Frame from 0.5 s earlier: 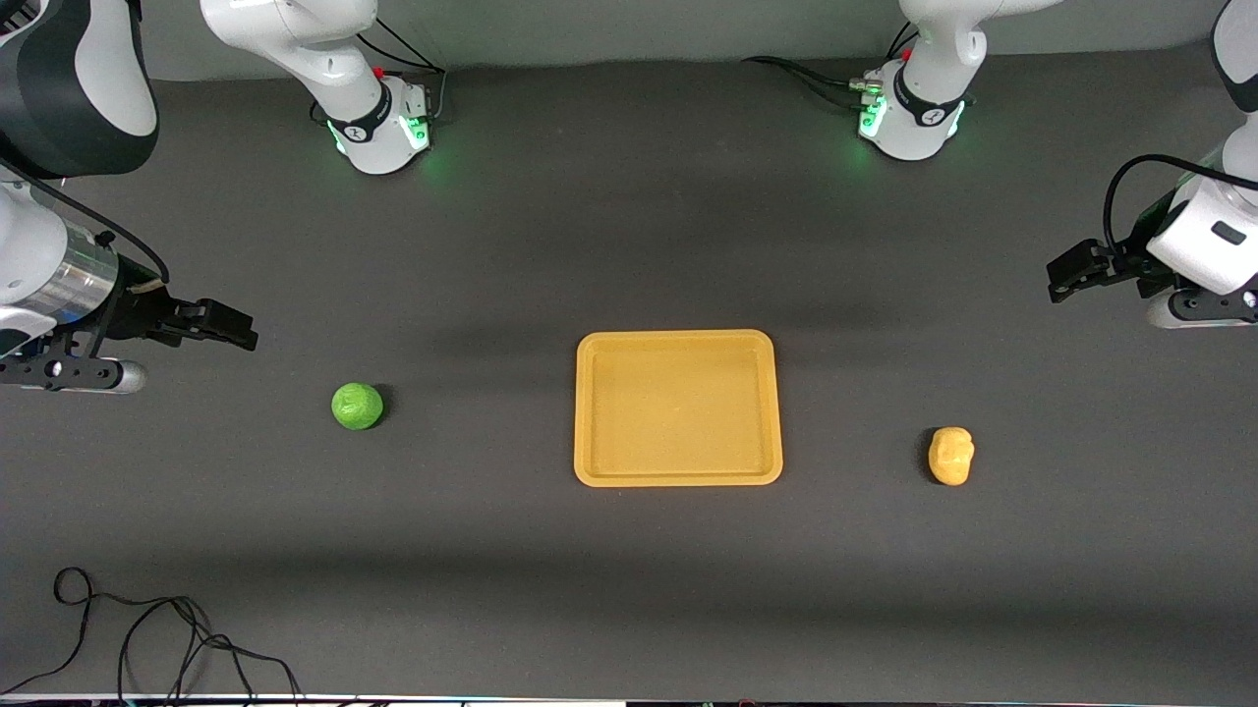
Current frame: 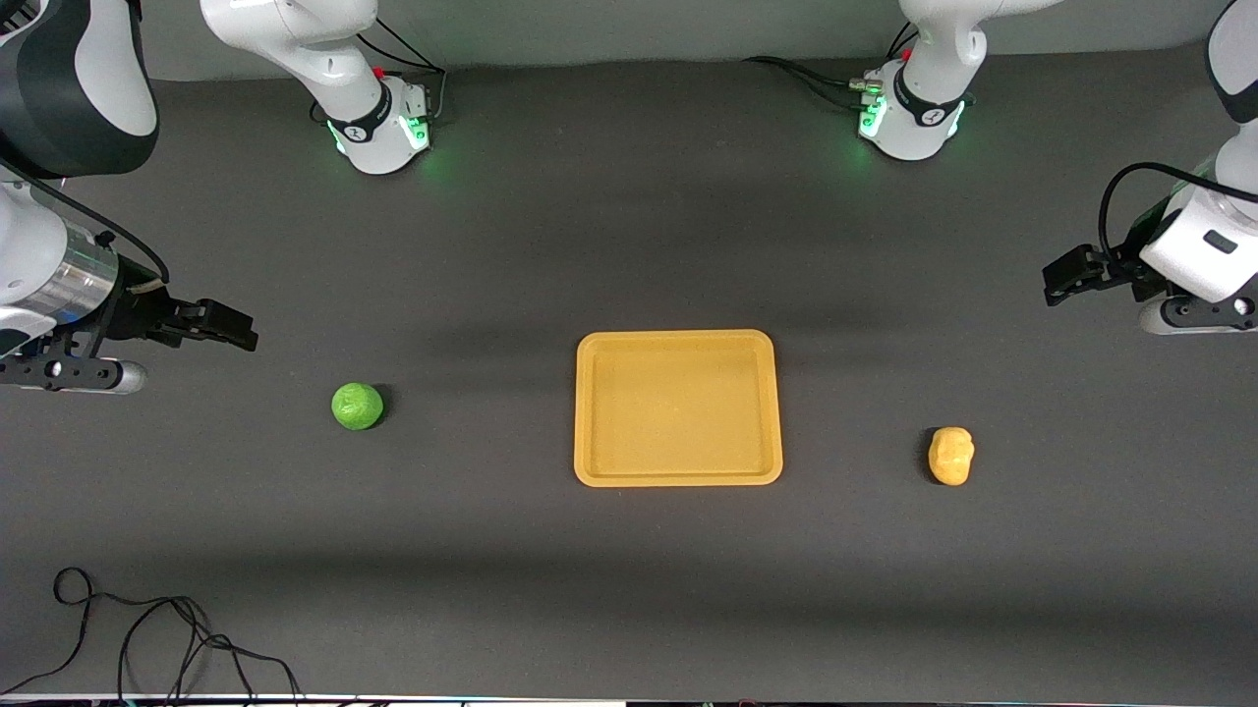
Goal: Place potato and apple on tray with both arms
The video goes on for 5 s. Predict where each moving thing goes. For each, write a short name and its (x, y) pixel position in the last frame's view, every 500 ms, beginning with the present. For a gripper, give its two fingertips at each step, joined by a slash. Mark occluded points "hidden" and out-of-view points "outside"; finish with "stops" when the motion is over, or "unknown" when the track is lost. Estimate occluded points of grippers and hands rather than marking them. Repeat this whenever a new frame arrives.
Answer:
green apple: (358, 407) (358, 407) (358, 407) (358, 407) (358, 407) (359, 405) (307, 375) (323, 366) (382, 368) (484, 381) (586, 395)
yellow potato: (951, 456) (951, 456) (951, 456) (951, 456) (949, 454) (904, 422) hidden hidden hidden hidden (743, 405)
robot's left gripper: (1051, 300)/(1132, 296) (993, 384)/(1063, 385) (932, 442)/(992, 447) (922, 453)/(976, 461) (935, 456)/(969, 459) (881, 426)/(921, 424) (742, 405)/(777, 402) (730, 409)/(762, 406) (720, 409)/(771, 406) (787, 414)/(848, 405) (965, 373)/(1043, 368)
robot's right gripper: (183, 340)/(252, 344) (193, 343)/(261, 345) (267, 396)/(328, 392) (317, 412)/(370, 407) (333, 411)/(383, 410) (344, 414)/(382, 413) (284, 380)/(329, 378) (285, 375)/(333, 371) (344, 362)/(391, 362) (496, 373)/(541, 376) (604, 393)/(643, 401)

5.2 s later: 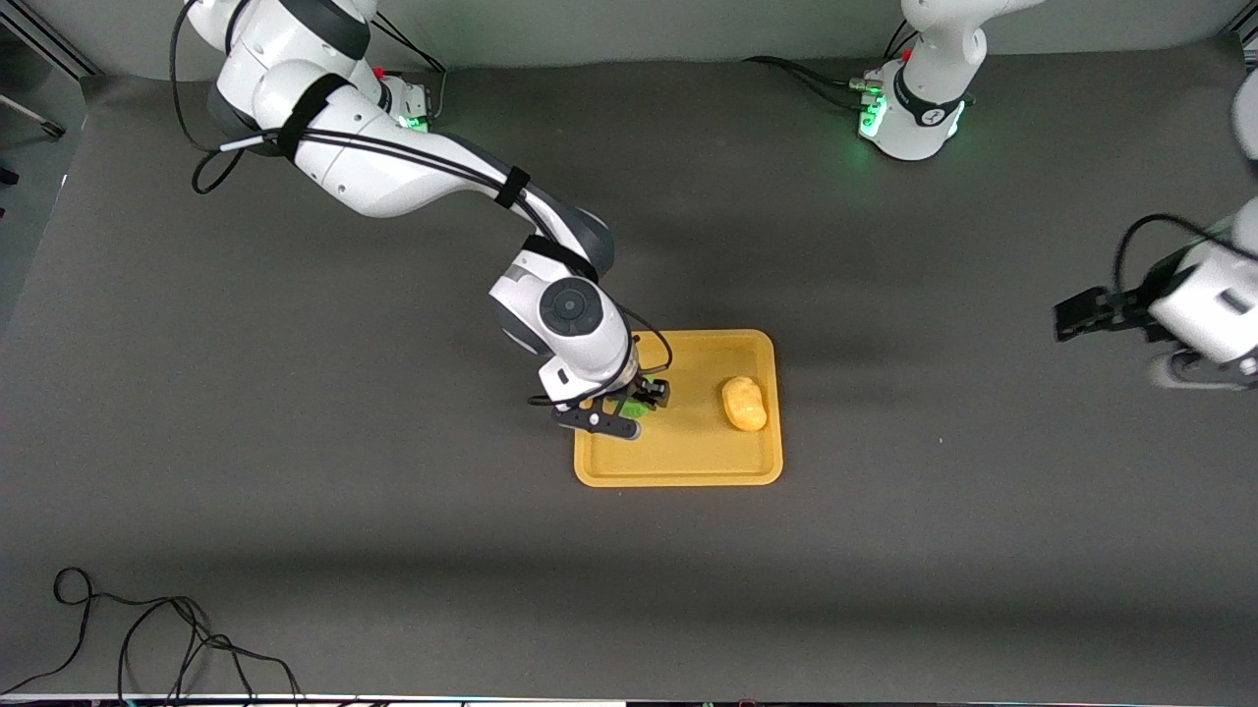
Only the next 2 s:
robot's left gripper: (1062, 334)/(1144, 334) (1072, 316)/(1152, 317) (1069, 315)/(1150, 315) (1063, 313)/(1144, 315) (1049, 284)/(1132, 287)
robot's right gripper: (613, 398)/(651, 406) (614, 408)/(653, 418) (592, 390)/(645, 403) (373, 387)/(440, 383) (185, 353)/(254, 354)

